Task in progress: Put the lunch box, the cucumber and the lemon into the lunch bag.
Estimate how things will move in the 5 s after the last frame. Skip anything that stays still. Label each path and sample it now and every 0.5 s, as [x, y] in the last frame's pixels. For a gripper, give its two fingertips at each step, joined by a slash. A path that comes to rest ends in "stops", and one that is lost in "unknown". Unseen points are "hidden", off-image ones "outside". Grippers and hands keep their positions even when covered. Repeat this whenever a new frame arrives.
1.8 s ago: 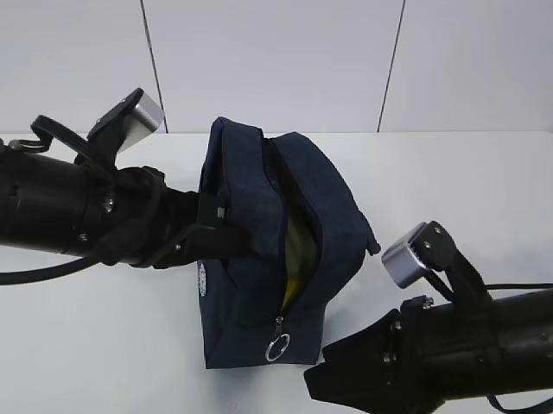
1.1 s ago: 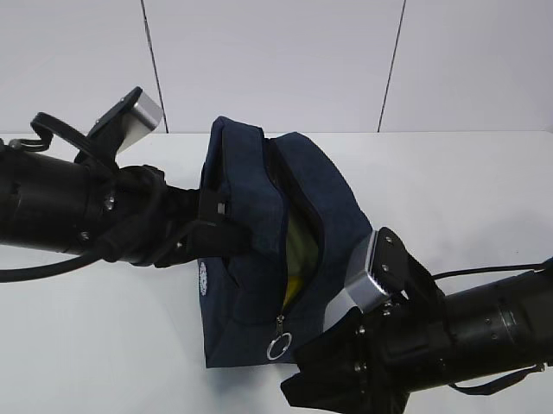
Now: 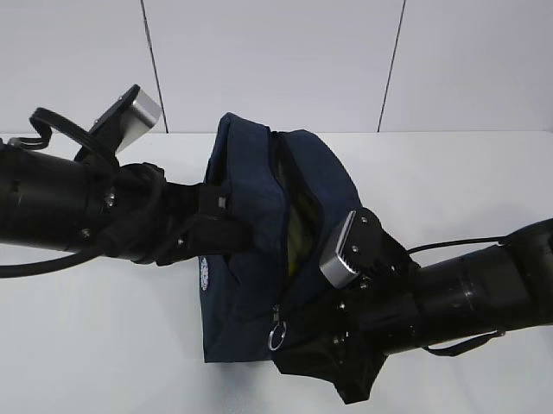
robot's right gripper: [278, 367]/[290, 331] [268, 352]/[281, 319] [280, 346]/[291, 321] [259, 338]/[272, 317] [266, 346]/[280, 324] [255, 338]/[266, 320] [251, 337]/[261, 321] [253, 343]/[263, 327] [248, 357]/[257, 341] [247, 357]/[256, 342] [251, 351]/[261, 336]

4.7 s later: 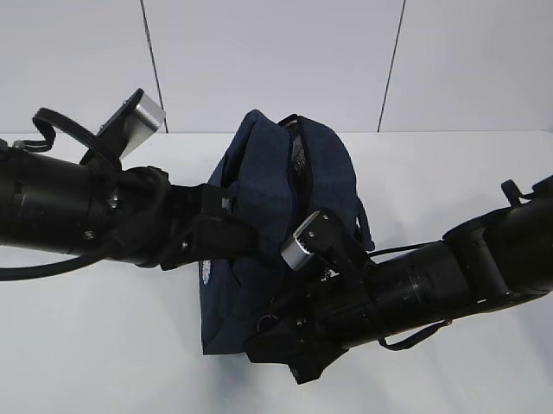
robot's right gripper: [247, 357]/[256, 342] [255, 346]/[264, 332] [250, 347]/[259, 332] [250, 347]/[259, 332] [255, 339]/[256, 339] [260, 344]/[261, 343] [272, 337]/[272, 336] [287, 346]/[287, 346] [296, 341]/[296, 340] [300, 331]/[300, 330] [306, 330]/[307, 329]

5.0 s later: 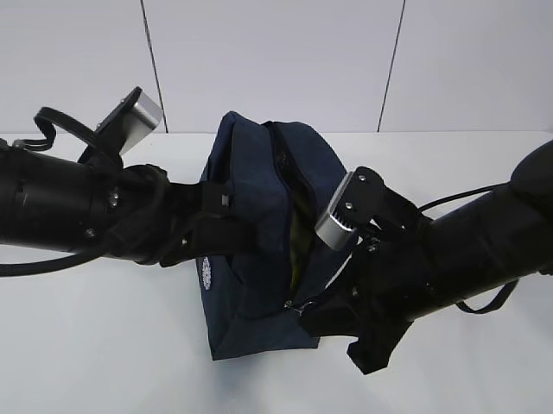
navy lunch bag: [272, 236] [272, 236] [272, 236] [272, 236] [271, 236] [268, 236] [266, 236] [264, 237] [263, 238] [263, 240] [261, 245]
robot's left gripper: [255, 238]/[256, 238] [255, 238]/[256, 238] [255, 237]/[255, 237] [254, 239]/[254, 239] [253, 240]/[253, 240] [252, 239]/[253, 239] [251, 239]/[251, 239] [249, 242]/[249, 242] [248, 242]/[248, 242] [246, 245]/[246, 245] [242, 256]/[242, 256]
robot's right gripper: [306, 328]/[307, 327] [306, 325]/[307, 325] [303, 306]/[303, 306] [298, 299]/[298, 298] [296, 273]/[297, 272] [295, 231]/[295, 230] [291, 191]/[291, 190] [271, 172]/[272, 172] [262, 153]/[262, 153] [251, 115]/[252, 114] [254, 108]/[254, 108]

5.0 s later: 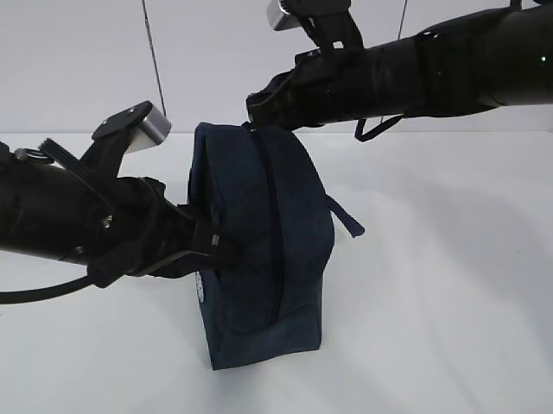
navy lunch bag: [261, 245] [279, 247] [262, 245] [239, 235] [205, 206] [205, 204] [205, 204] [206, 203] [209, 201] [213, 200] [212, 205]
robot's left gripper: [242, 256]/[242, 256] [236, 271]/[236, 271] [179, 232]/[179, 232] [154, 202]/[154, 202] [130, 142]/[130, 142] [131, 143]/[131, 143] [136, 147]/[136, 147] [136, 148]/[136, 148] [135, 151]/[135, 151] [137, 153]/[137, 153] [138, 158]/[138, 158]
robot's right gripper: [254, 108]/[254, 108] [295, 98]/[296, 98] [316, 112]/[316, 112] [328, 166]/[328, 166] [319, 164]/[319, 163] [313, 154]/[313, 154] [313, 158]/[313, 158] [304, 136]/[304, 137] [326, 127]/[326, 127] [333, 123]/[334, 124] [337, 147]/[337, 148]

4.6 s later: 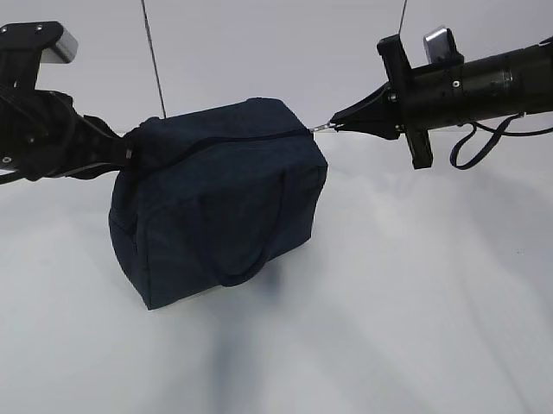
navy lunch bag: [213, 199] [211, 207] [208, 213] [203, 215] [199, 212] [198, 211] [191, 214] [181, 216] [171, 217] stops
robot's left gripper: [138, 154]/[138, 154] [137, 159]/[137, 159] [133, 158]/[133, 158] [132, 156]/[132, 156] [127, 149]/[127, 149] [118, 156]/[153, 169] [94, 83]/[125, 117] [165, 125]/[181, 175] [181, 170]/[192, 214] [183, 190]/[183, 190] [177, 184]/[181, 205]
robot's right gripper: [337, 122]/[337, 122] [335, 161]/[336, 162] [330, 180]/[330, 180] [318, 204]/[319, 204] [316, 201]/[316, 202] [294, 195]/[295, 195] [271, 188]/[271, 188] [253, 192]/[253, 192] [275, 199]/[275, 199] [281, 204]/[281, 204] [284, 206]/[284, 206]

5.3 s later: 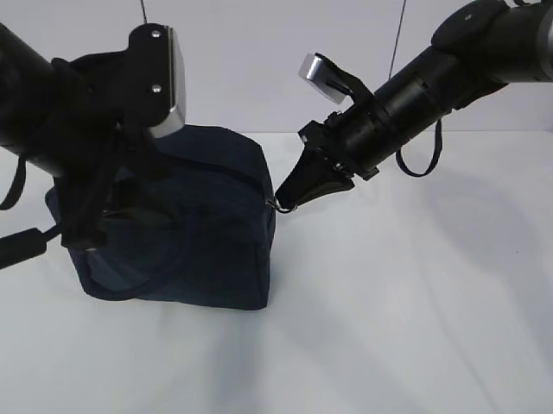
navy lunch bag: [169, 216] [169, 217] [168, 217] [169, 218] [170, 218] [171, 219] [170, 218] [170, 217] [175, 216] [180, 218] [180, 215]
robot's left gripper: [169, 179]/[169, 217] [172, 172]/[170, 206] [170, 191]/[170, 191] [169, 191]/[169, 191] [169, 190]/[169, 190] [170, 188]/[170, 189] [172, 186]/[172, 186] [174, 187]/[174, 188] [181, 191]/[181, 191] [190, 185]/[191, 197] [167, 150]/[179, 188]
robot's right gripper: [281, 203]/[281, 203] [277, 200]/[278, 200] [282, 203]/[282, 203] [296, 201]/[296, 201] [302, 204]/[302, 204] [302, 212]/[302, 213] [300, 210]/[300, 210] [286, 214]/[294, 215] [320, 233]/[324, 219] [325, 232]/[328, 217] [338, 210]/[342, 194]

